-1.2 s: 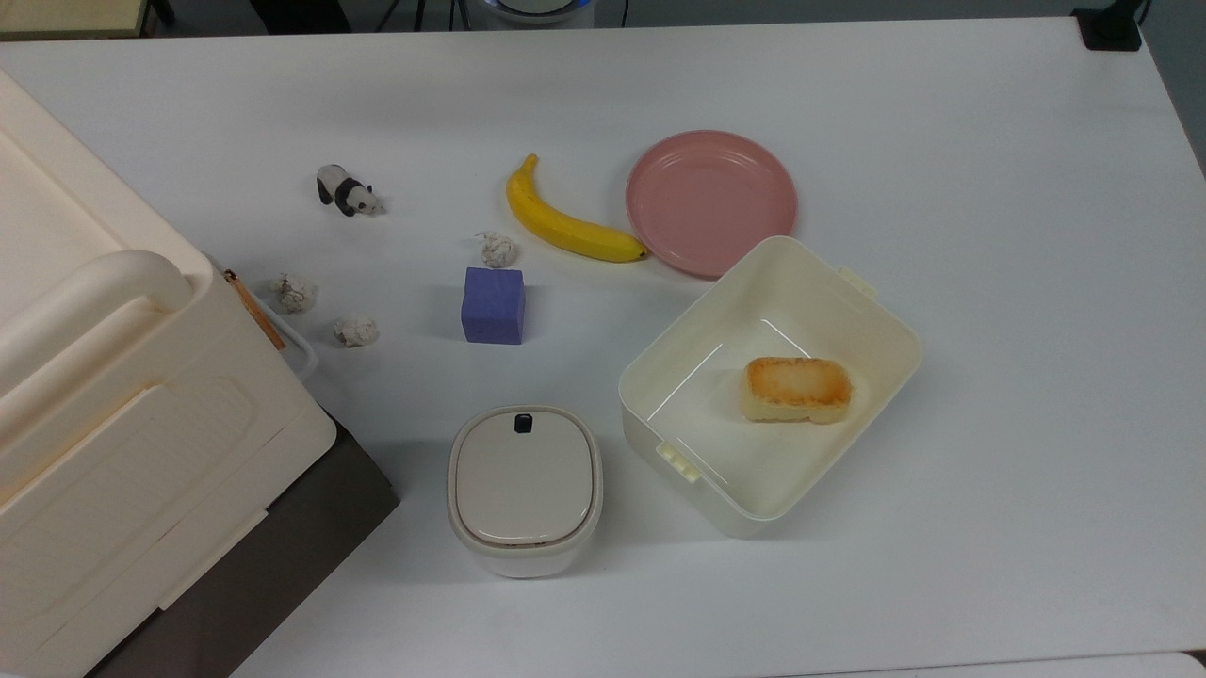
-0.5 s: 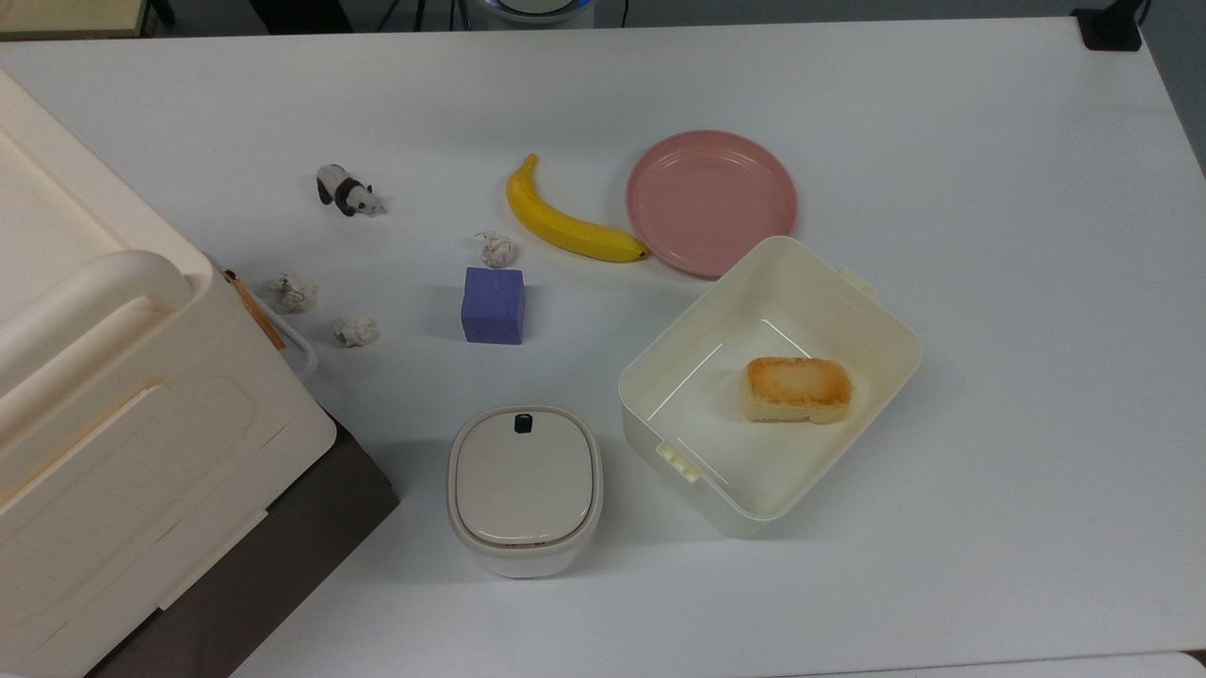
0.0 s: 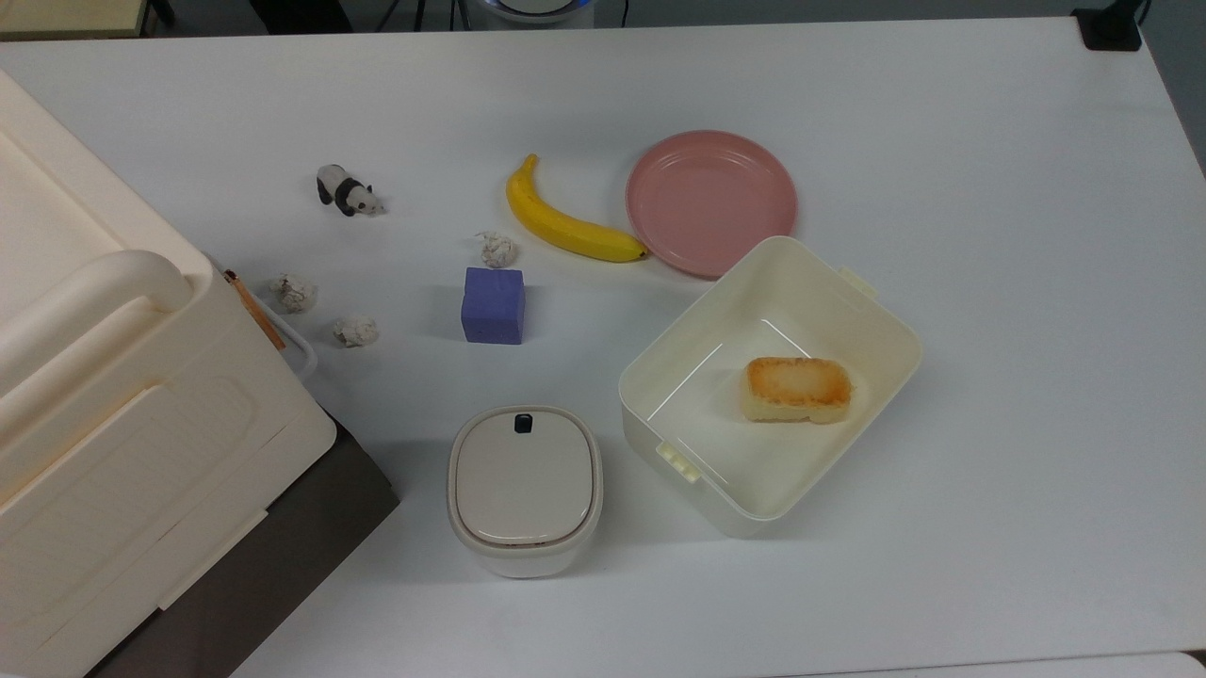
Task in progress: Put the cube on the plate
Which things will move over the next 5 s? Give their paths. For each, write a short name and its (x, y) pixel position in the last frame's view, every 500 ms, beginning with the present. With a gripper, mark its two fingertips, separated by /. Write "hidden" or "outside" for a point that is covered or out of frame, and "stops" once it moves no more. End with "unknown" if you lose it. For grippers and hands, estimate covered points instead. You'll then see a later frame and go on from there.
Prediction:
gripper: outside outside outside outside outside/(489, 14) (400, 93)/(497, 107) (429, 165)/(519, 177) (465, 238)/(549, 250) (472, 269)/(553, 282) (450, 286)/(528, 301) (460, 295)/(506, 306)

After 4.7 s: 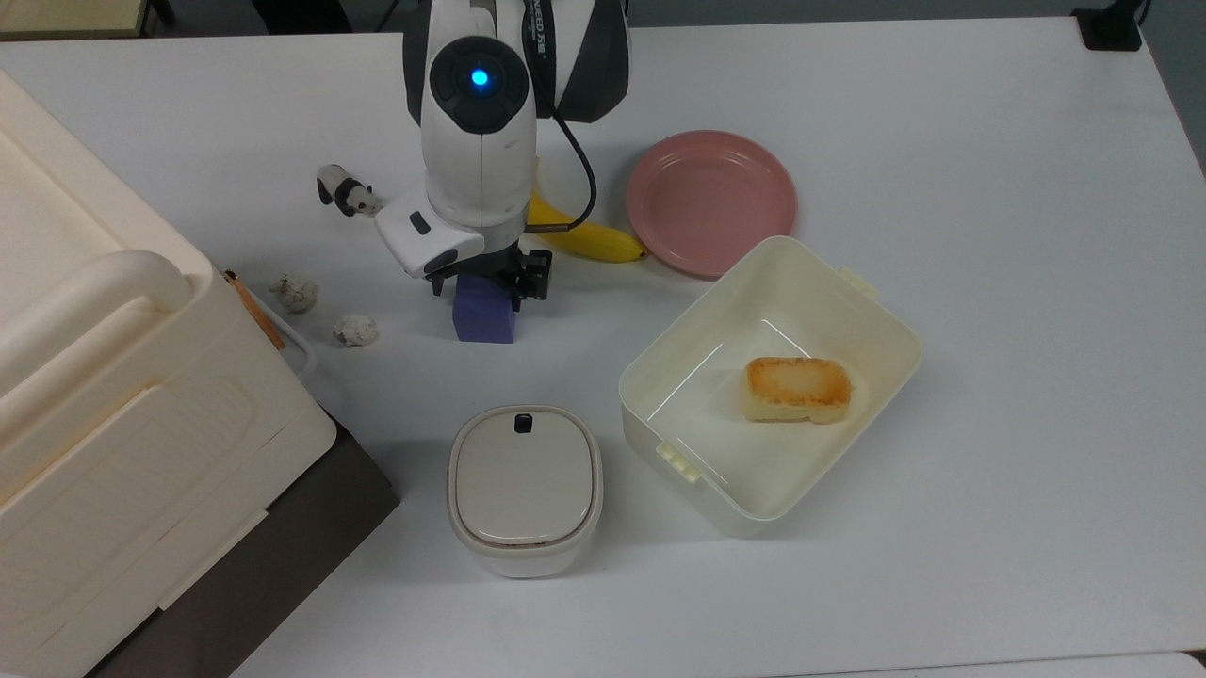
purple cube: (484, 305) (491, 302) (595, 236) (687, 204) (719, 179) stops
gripper: (442, 288)/(514, 303) (466, 295)/(511, 307) (570, 227)/(617, 234) (657, 196)/(702, 201) (686, 171)/(736, 175) (672, 166)/(747, 173) (630, 164)/(710, 178) (563, 110)/(656, 133) (447, 11)/(552, 27) outside/(490, 10) outside/(495, 11)

